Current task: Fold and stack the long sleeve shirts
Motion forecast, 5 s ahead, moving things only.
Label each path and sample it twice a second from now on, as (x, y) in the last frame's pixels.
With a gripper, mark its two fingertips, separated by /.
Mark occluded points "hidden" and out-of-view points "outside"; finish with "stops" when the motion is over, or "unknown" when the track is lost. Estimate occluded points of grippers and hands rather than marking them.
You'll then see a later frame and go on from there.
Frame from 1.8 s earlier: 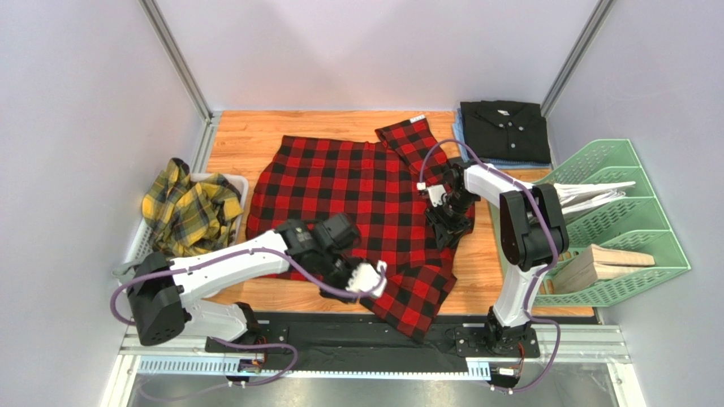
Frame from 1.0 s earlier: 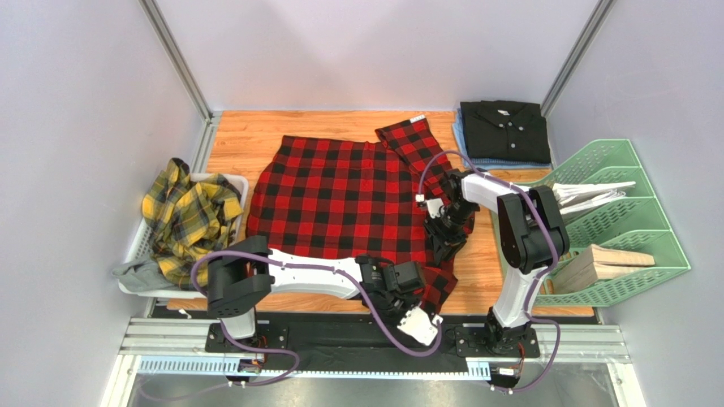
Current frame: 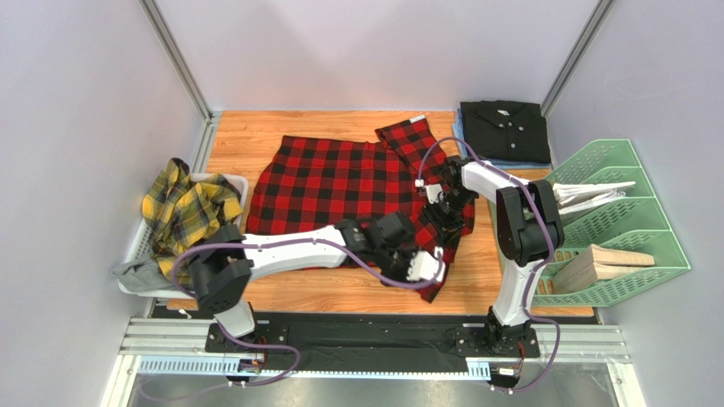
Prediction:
robot's left gripper: (412, 272)/(409, 286) (427, 281)/(423, 289) (429, 287)/(429, 287) (443, 313)/(443, 313) (424, 294)/(424, 294) (391, 255)/(391, 255) (396, 244)/(396, 244) (399, 229)/(399, 229) (332, 223)/(332, 238) (264, 263)/(262, 277) (259, 267)/(257, 275)
robot's right gripper: (434, 249)/(441, 247) (436, 248)/(443, 247) (442, 243)/(449, 241) (450, 238)/(457, 236) (449, 235)/(456, 233) (436, 234)/(455, 220) (420, 241)/(433, 221) (410, 246)/(415, 233) (419, 224)/(419, 224) (432, 191)/(432, 191) (436, 176)/(436, 176)

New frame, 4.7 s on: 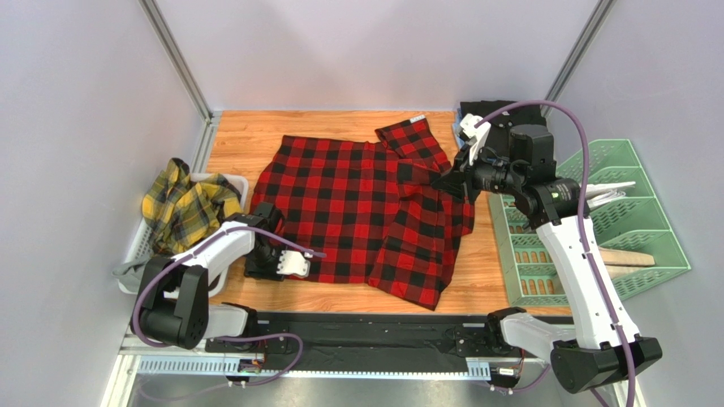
red and black plaid shirt: (363, 211) (364, 208) (371, 194) (372, 189) (370, 190) (365, 193) stops
robot's left gripper: (261, 266)/(257, 279) (262, 269)/(262, 269) (270, 226)/(270, 226) (273, 207)/(273, 207) (269, 201)/(271, 208) (274, 169)/(281, 178) (276, 159)/(291, 164) (278, 175)/(295, 178) (302, 186)/(319, 191) (339, 181)/(356, 191) (334, 192)/(334, 192)
robot's right gripper: (434, 183)/(434, 183) (440, 167)/(440, 167) (437, 107)/(437, 107) (420, 83)/(420, 83) (405, 93)/(405, 93) (385, 122)/(385, 122) (339, 169)/(339, 169) (331, 196)/(347, 189) (400, 196)/(413, 192) (422, 204)/(438, 200) (430, 215)/(447, 212)

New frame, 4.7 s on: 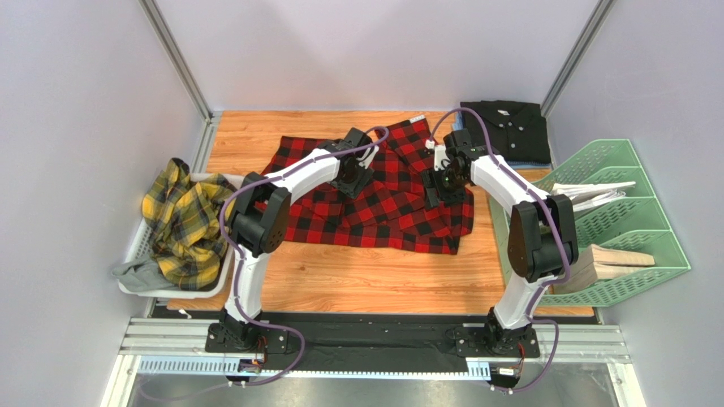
robot's left gripper: (336, 187)/(352, 197) (335, 189)/(335, 189) (331, 176)/(331, 176) (308, 201)/(309, 202) (285, 216)/(293, 221) (283, 212)/(296, 217) (282, 228)/(294, 232) (287, 232)/(287, 232) (276, 202)/(276, 202) (270, 196)/(279, 205) (293, 206)/(299, 213)
robot's right gripper: (427, 210)/(443, 207) (432, 219)/(449, 215) (440, 220)/(454, 217) (441, 222)/(452, 220) (441, 220)/(451, 218) (440, 214)/(451, 212) (443, 225)/(448, 224) (445, 229)/(449, 228) (445, 228)/(449, 228) (446, 227)/(450, 226) (429, 207)/(434, 205)

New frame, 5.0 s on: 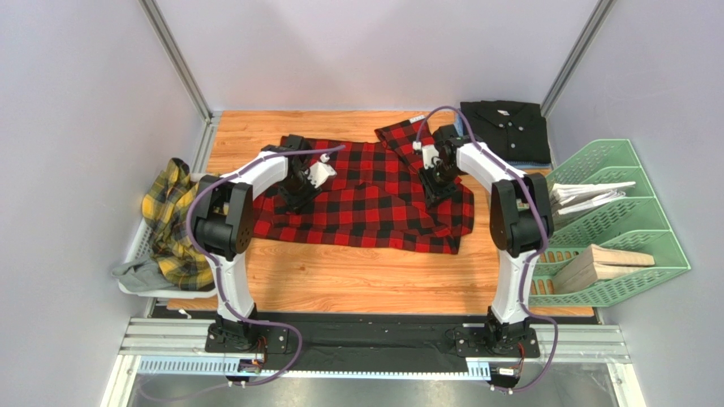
red and black plaid shirt: (365, 193) (369, 212) (372, 230) stops
robot's left gripper: (293, 206)/(299, 213) (300, 247)/(304, 253) (304, 218)/(318, 237) (307, 160)/(328, 179) (295, 152)/(317, 169) (295, 151)/(318, 167) (293, 150)/(316, 167) (299, 149)/(312, 162) (286, 164)/(291, 171) (279, 172)/(283, 179) (285, 178)/(285, 178)
robot's right gripper: (429, 207)/(434, 205) (444, 233)/(448, 230) (445, 212)/(460, 204) (457, 198)/(474, 193) (455, 204)/(467, 202) (456, 204)/(468, 203) (462, 203)/(462, 203) (457, 175)/(457, 175) (446, 135)/(446, 135) (449, 116)/(449, 116) (450, 115)/(450, 115)

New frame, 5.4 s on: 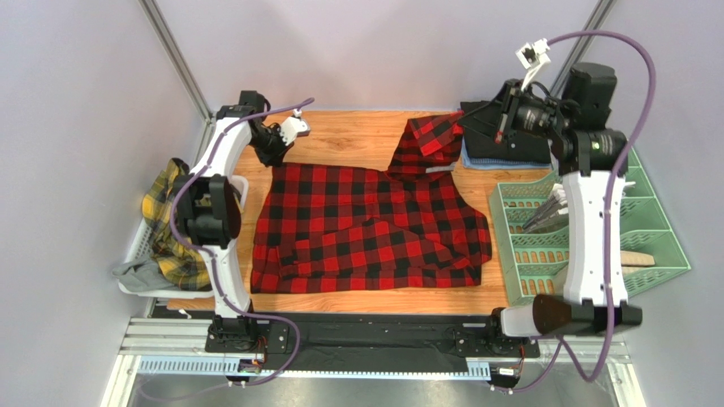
red and black plaid shirt: (372, 223) (374, 238) (372, 243) stops
robot's left gripper: (281, 166)/(281, 166) (274, 197)/(274, 197) (273, 229)/(274, 233) (276, 189)/(287, 217) (311, 181)/(324, 214) (374, 217)/(382, 255) (392, 215)/(399, 230) (366, 219)/(366, 219) (342, 234)/(342, 234) (335, 235)/(335, 235) (334, 230)/(334, 230)
robot's right gripper: (460, 120)/(460, 120) (471, 175)/(471, 175) (467, 218)/(467, 218) (458, 209)/(458, 209) (427, 201)/(427, 201) (406, 201)/(406, 201) (398, 207)/(398, 207) (400, 207)/(407, 205) (417, 197)/(427, 195) (428, 220)/(436, 218) (430, 233)/(437, 231)

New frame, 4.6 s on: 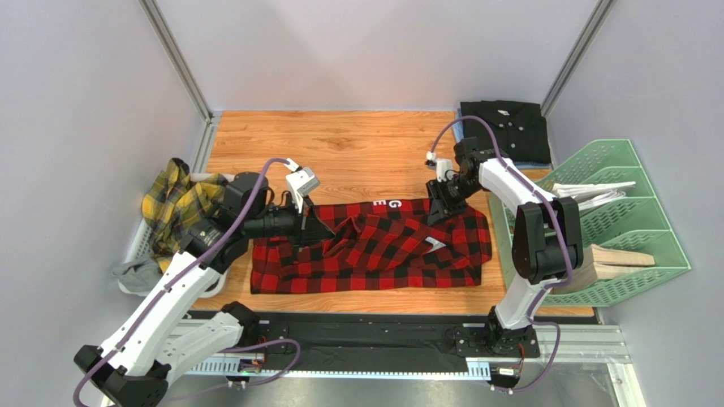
robot's left gripper: (334, 234)/(334, 234) (334, 228)/(334, 228) (324, 217)/(324, 217) (300, 224)/(300, 224) (284, 227)/(284, 227) (294, 230)/(294, 230) (304, 228)/(304, 228) (309, 214)/(309, 214) (321, 211)/(321, 211) (323, 207)/(323, 207) (306, 217)/(306, 217)
robot's right gripper: (429, 225)/(437, 223) (430, 234)/(436, 232) (437, 216)/(449, 213) (439, 226)/(451, 223) (438, 240)/(449, 237) (435, 223)/(447, 219) (426, 215)/(438, 212) (443, 226)/(448, 225) (428, 206)/(443, 203) (430, 219)/(435, 218) (443, 222)/(445, 222)

